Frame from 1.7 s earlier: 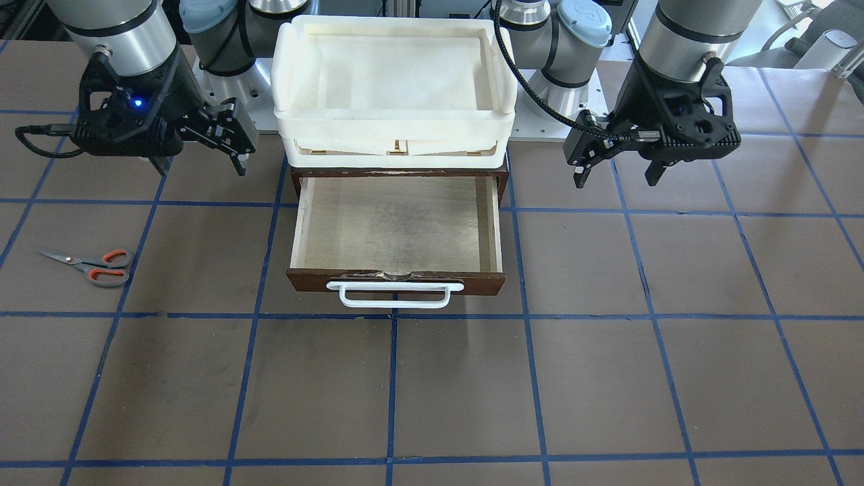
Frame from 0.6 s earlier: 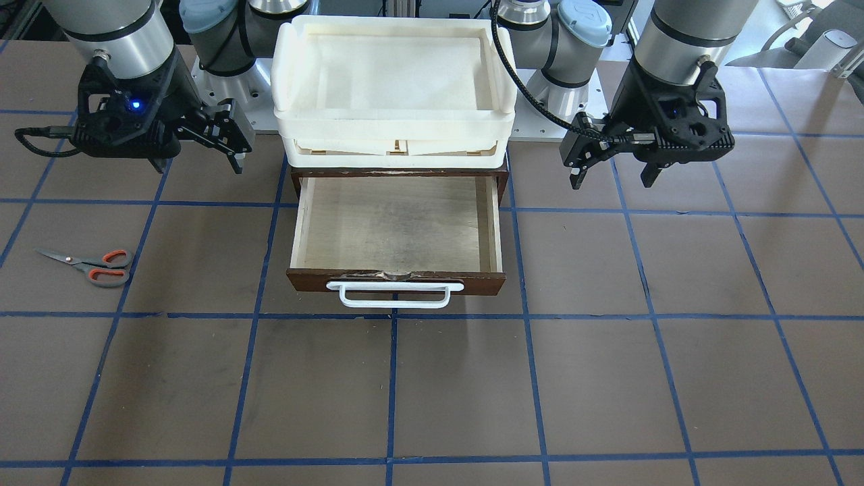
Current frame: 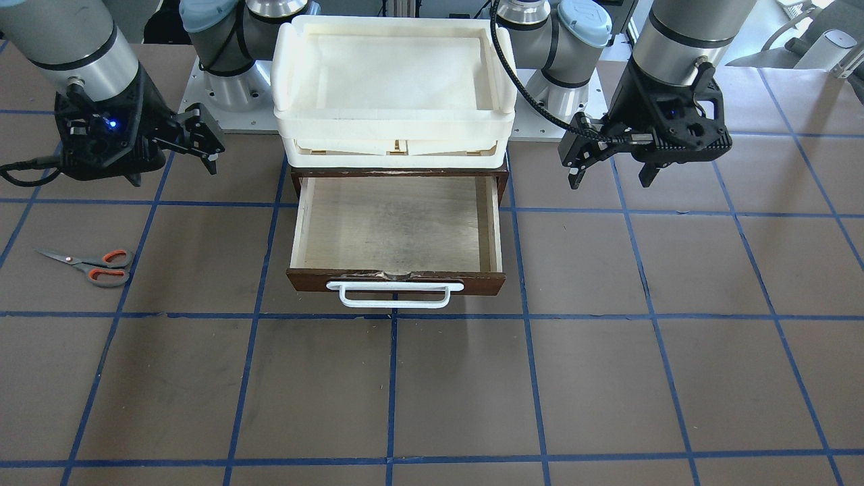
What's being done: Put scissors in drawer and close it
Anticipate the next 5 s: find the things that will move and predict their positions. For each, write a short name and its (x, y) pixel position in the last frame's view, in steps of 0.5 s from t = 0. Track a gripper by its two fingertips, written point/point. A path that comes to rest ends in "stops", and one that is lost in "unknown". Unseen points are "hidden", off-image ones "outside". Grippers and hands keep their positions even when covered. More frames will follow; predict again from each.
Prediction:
scissors with orange-grey handles: (92, 266) (92, 266) (92, 266) (92, 266) (92, 266) (92, 265) (93, 264) (94, 262) (94, 262) (84, 265) (67, 267)
left gripper: (135, 185)/(213, 173) (96, 209)/(164, 183) (66, 233)/(124, 198) (53, 259)/(101, 219) (52, 275)/(91, 233) (58, 277)/(90, 240) (65, 273)/(91, 245) (72, 269)/(92, 249) (72, 267)/(87, 253) (63, 269)/(75, 257) (47, 273)/(57, 260)

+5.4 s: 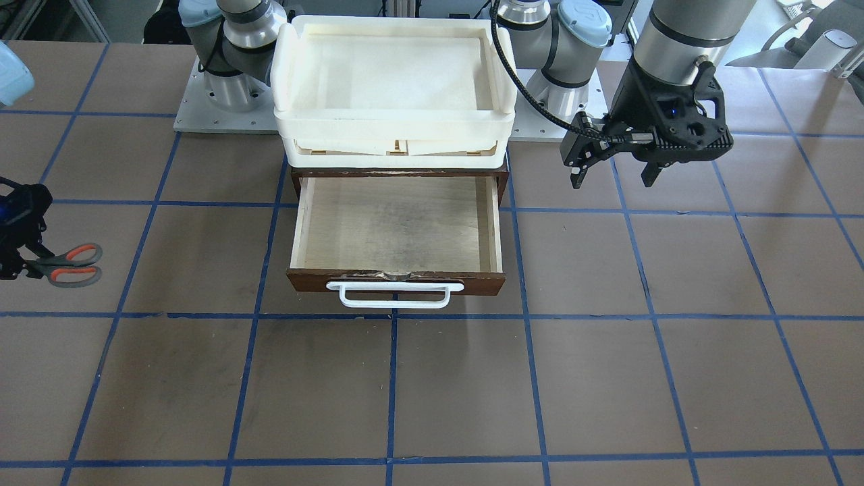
scissors with orange-grey handles: (57, 263) (69, 262) (150, 247) (238, 231) (326, 214) (369, 218) (406, 225) (408, 229) (408, 232) (407, 241) (406, 244)
left gripper: (36, 270)/(45, 258) (46, 271)/(53, 258) (128, 258)/(134, 245) (218, 243)/(222, 231) (307, 227)/(310, 216) (355, 230)/(356, 220) (396, 236)/(396, 225) (400, 240)/(400, 229) (401, 245)/(401, 234) (400, 254)/(400, 242) (389, 258)/(391, 244)

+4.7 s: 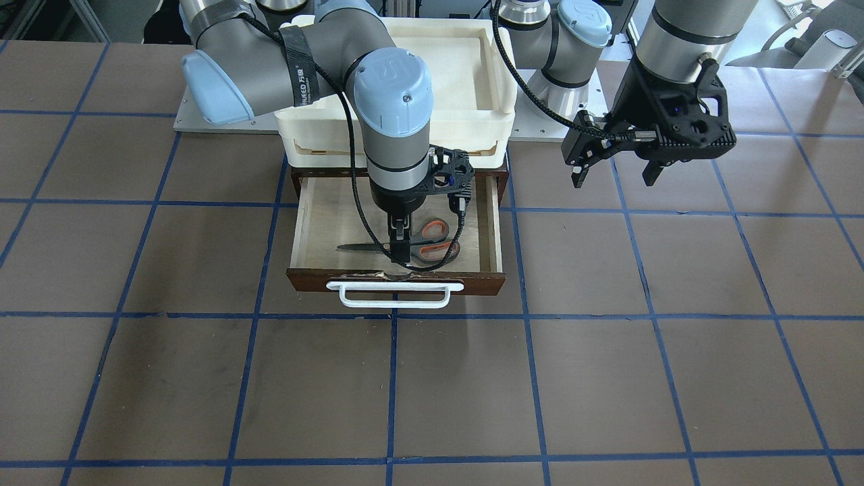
left gripper: (400, 258)/(400, 244) (383, 258)/(387, 243) (310, 248)/(334, 221) (204, 233)/(257, 185) (176, 209)/(250, 184) (159, 191)/(245, 184) (159, 186)/(244, 185) (162, 180)/(245, 184) (170, 175)/(251, 179) stops
right gripper: (578, 186)/(648, 185) (580, 185)/(650, 184) (581, 188)/(651, 186) (581, 193)/(652, 190) (552, 235)/(624, 230) (514, 278)/(586, 272) (460, 318)/(527, 314) (422, 341)/(486, 338) (410, 336)/(473, 333) (402, 331)/(462, 328) (406, 324)/(465, 322)

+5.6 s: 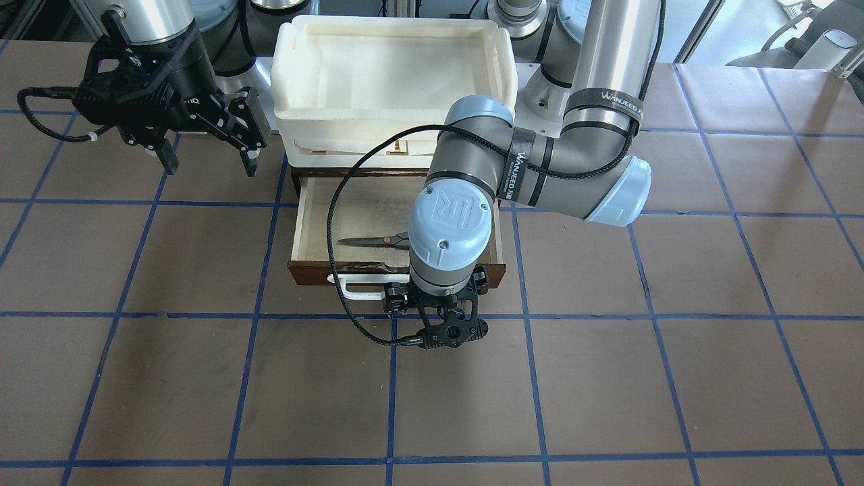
scissors with orange-grey handles: (406, 239) (406, 229) (406, 225) (406, 223) (406, 219) (407, 209) (407, 200) (408, 194) hidden hidden hidden
wooden drawer with white handle: (397, 229) (398, 220) (398, 216) (398, 213) (398, 209) (399, 201) (399, 193) (400, 185) (400, 179) (400, 172) (400, 168)
right gripper: (410, 316)/(468, 313) (412, 304)/(468, 302) (410, 299)/(468, 298) (408, 296)/(467, 295) (406, 292)/(466, 290) (407, 282)/(465, 280) (408, 272)/(465, 269) (409, 262)/(464, 260) (411, 254)/(464, 253) (412, 245)/(464, 245) (412, 240)/(464, 240)

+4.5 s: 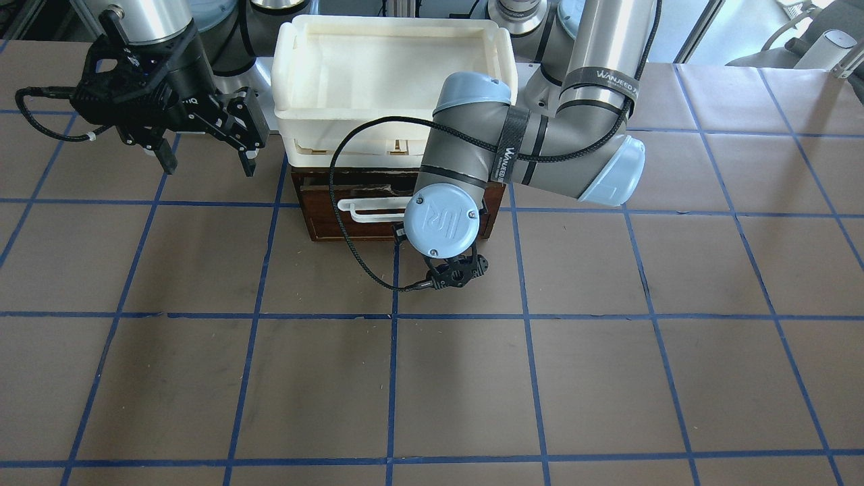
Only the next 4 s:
right gripper: (412, 244)/(464, 244) (412, 239)/(464, 239) (413, 241)/(468, 242) (414, 244)/(473, 246) (435, 254)/(499, 256) (484, 273)/(555, 273) (524, 246)/(597, 245) (564, 220)/(638, 217) (593, 201)/(667, 197)

